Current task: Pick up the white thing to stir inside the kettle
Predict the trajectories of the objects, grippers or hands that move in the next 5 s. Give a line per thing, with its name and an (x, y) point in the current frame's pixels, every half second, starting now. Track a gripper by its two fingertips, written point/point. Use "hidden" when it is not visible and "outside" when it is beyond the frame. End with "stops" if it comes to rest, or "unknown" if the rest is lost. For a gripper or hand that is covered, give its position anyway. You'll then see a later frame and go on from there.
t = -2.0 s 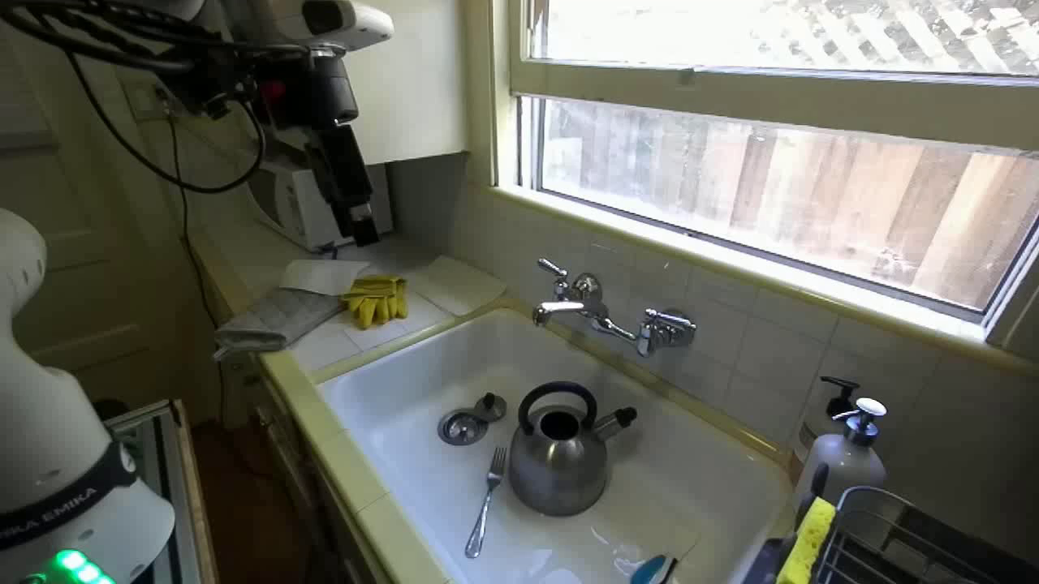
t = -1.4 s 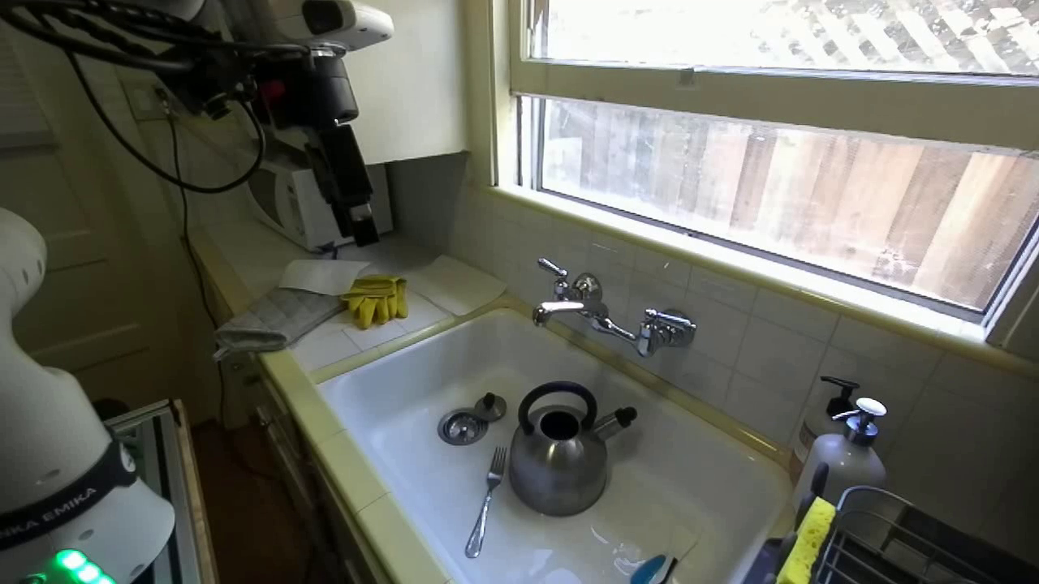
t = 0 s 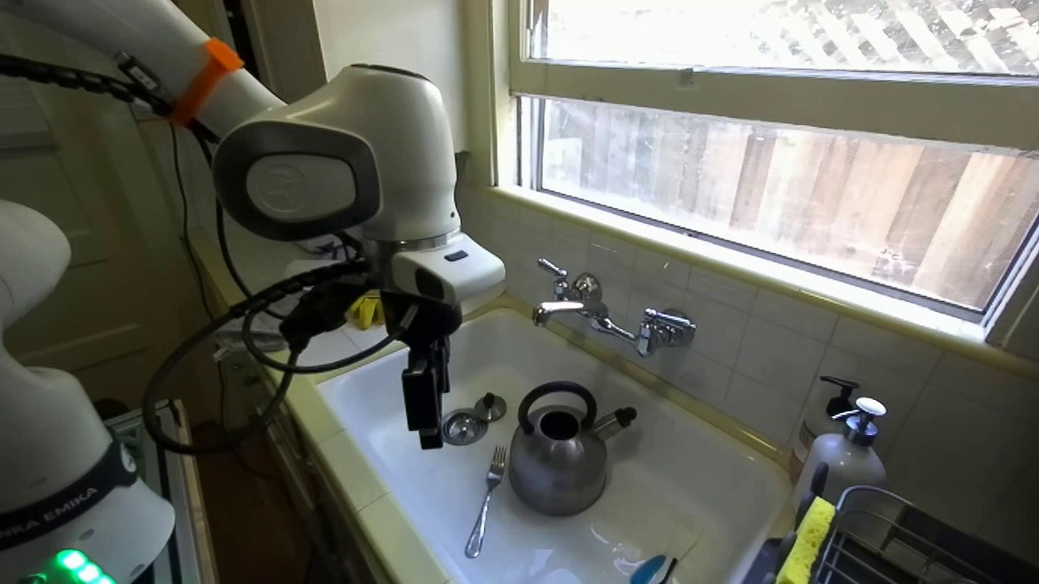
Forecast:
gripper: (435, 445)/(441, 394) (439, 453)/(447, 400) (454, 461)/(465, 410) (509, 481)/(519, 433) (557, 533)/(546, 481) outside/(551, 544) outside/(559, 540) outside/(588, 541) outside/(598, 567) outside/(607, 566) outside/(609, 557)

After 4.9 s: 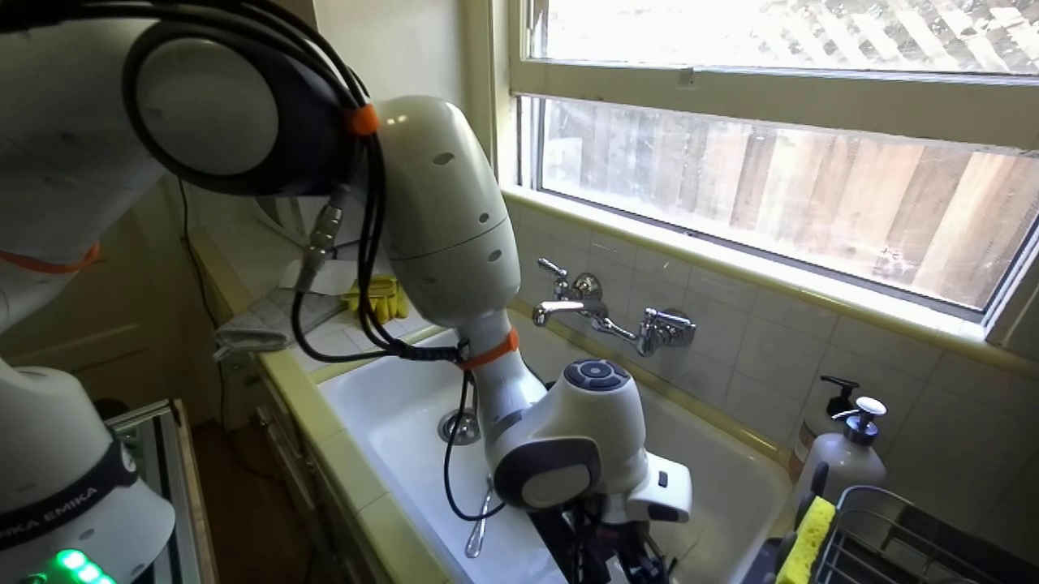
gripper: outside/(609, 559) outside/(619, 546) outside/(622, 546) outside/(623, 543) (659, 582)/(622, 537) (650, 575)/(613, 530) (663, 582)/(626, 540) (652, 572)/(637, 555) (655, 577)/(635, 553) (652, 571)/(644, 562) outside/(646, 574)

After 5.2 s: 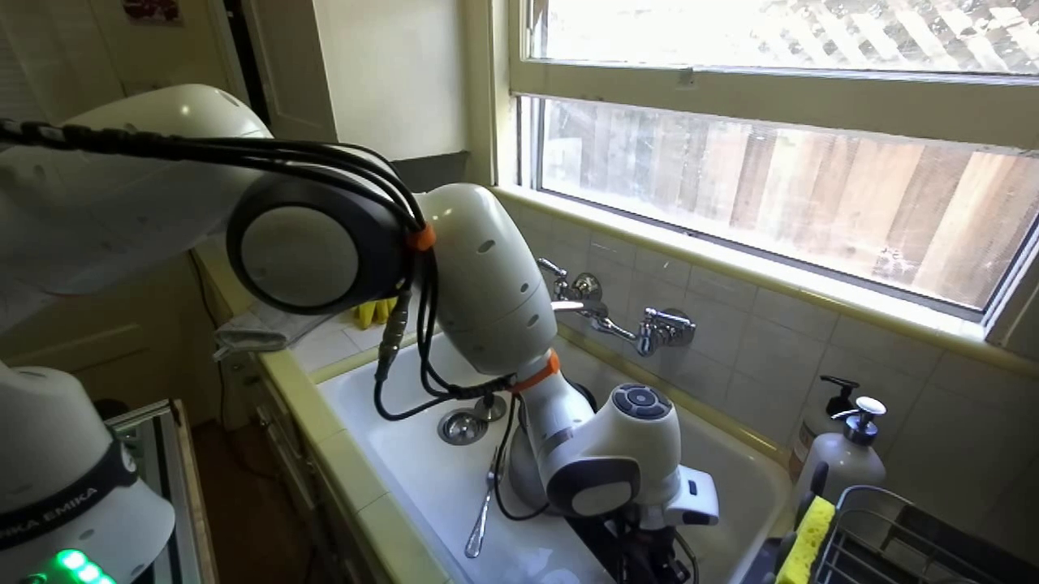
white utensil: hidden hidden hidden hidden hidden hidden (623, 578) (613, 560) (614, 535) (621, 513) (625, 492)
gripper: outside/(649, 581) outside/(639, 577) outside/(626, 566) outside/(632, 578) outside/(638, 582) outside/(645, 582) (645, 572)/(639, 568) (624, 545)/(617, 542) (620, 530)/(613, 530) (624, 496)/(618, 499) (623, 483)/(617, 486)

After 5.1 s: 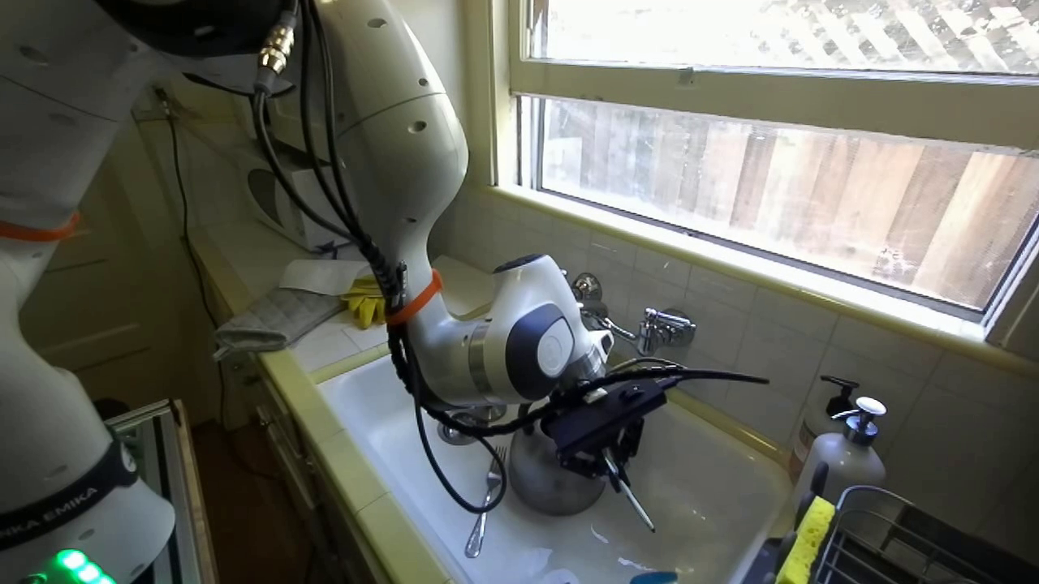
white utensil: (627, 487) (627, 474) (627, 462) (622, 435) (610, 437) (598, 438) (586, 438) (583, 436) (587, 434) (588, 430) (580, 424)
gripper: (623, 483)/(617, 487) (621, 478)/(615, 482) (619, 460)/(614, 464) (616, 435)/(613, 440) (608, 437)/(605, 442) (597, 447)/(593, 452) (588, 441)/(585, 445) (589, 441)/(584, 445) (595, 443)/(591, 447) (597, 434)/(593, 439) (586, 426)/(583, 431)

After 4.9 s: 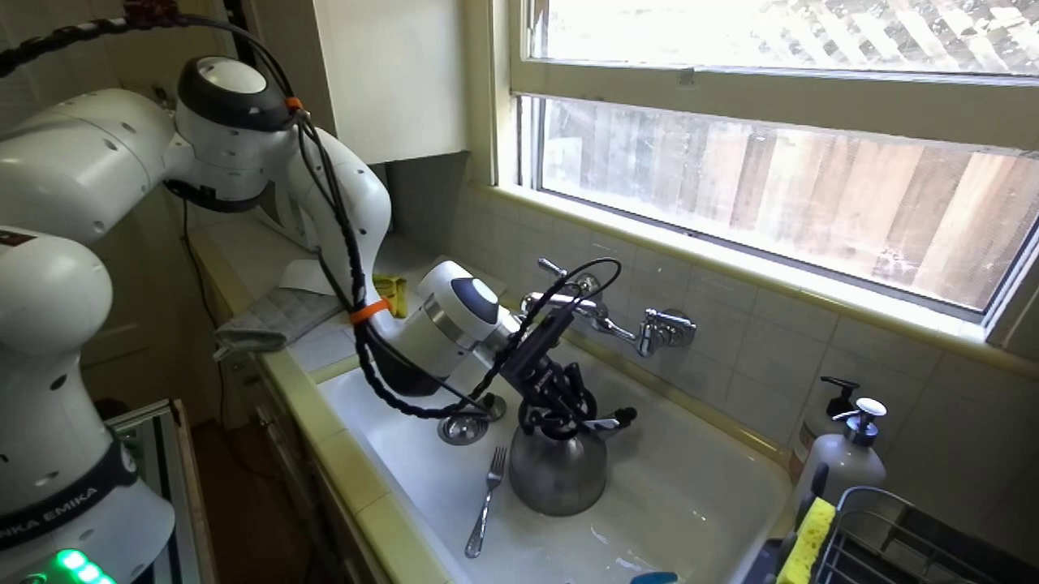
gripper: (588, 428)/(585, 433) (591, 429)/(588, 434) (590, 430)/(587, 435) (597, 419)/(594, 424) (592, 419)/(590, 424) (596, 418)/(593, 423) (594, 424)/(592, 429) (592, 428)/(589, 433) (581, 444)/(577, 448) stops

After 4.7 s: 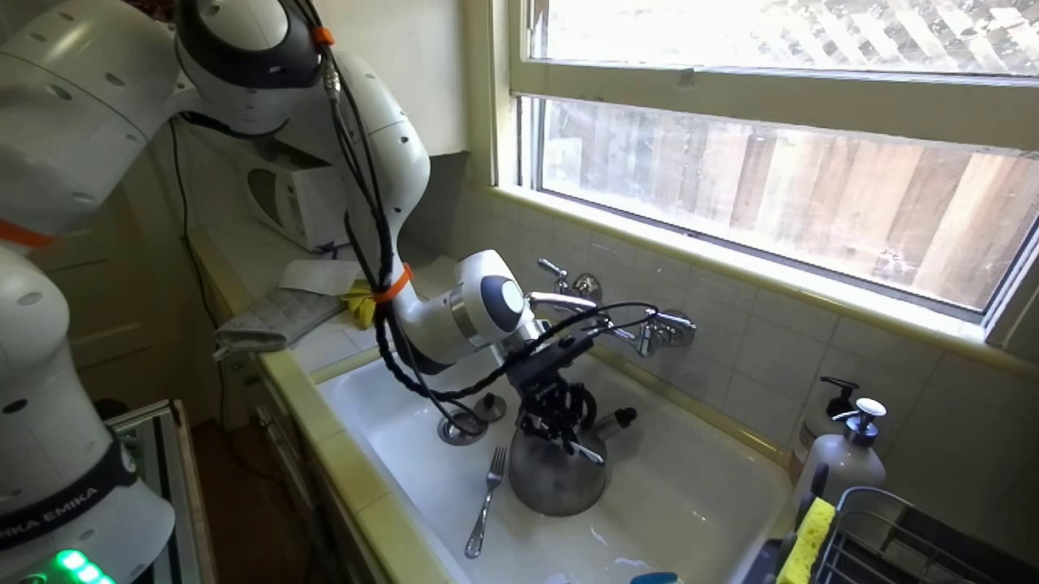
white utensil: (571, 443) (571, 443) (570, 441) (573, 440) (582, 437) (582, 434) (589, 430) (591, 430) (591, 430) (597, 427) (599, 437)
gripper: (576, 447)/(571, 451) (575, 447)/(570, 451) (573, 448)/(569, 451) (577, 445)/(573, 448) (589, 443)/(585, 446) (587, 439)/(582, 442) (600, 435)/(596, 439) stops

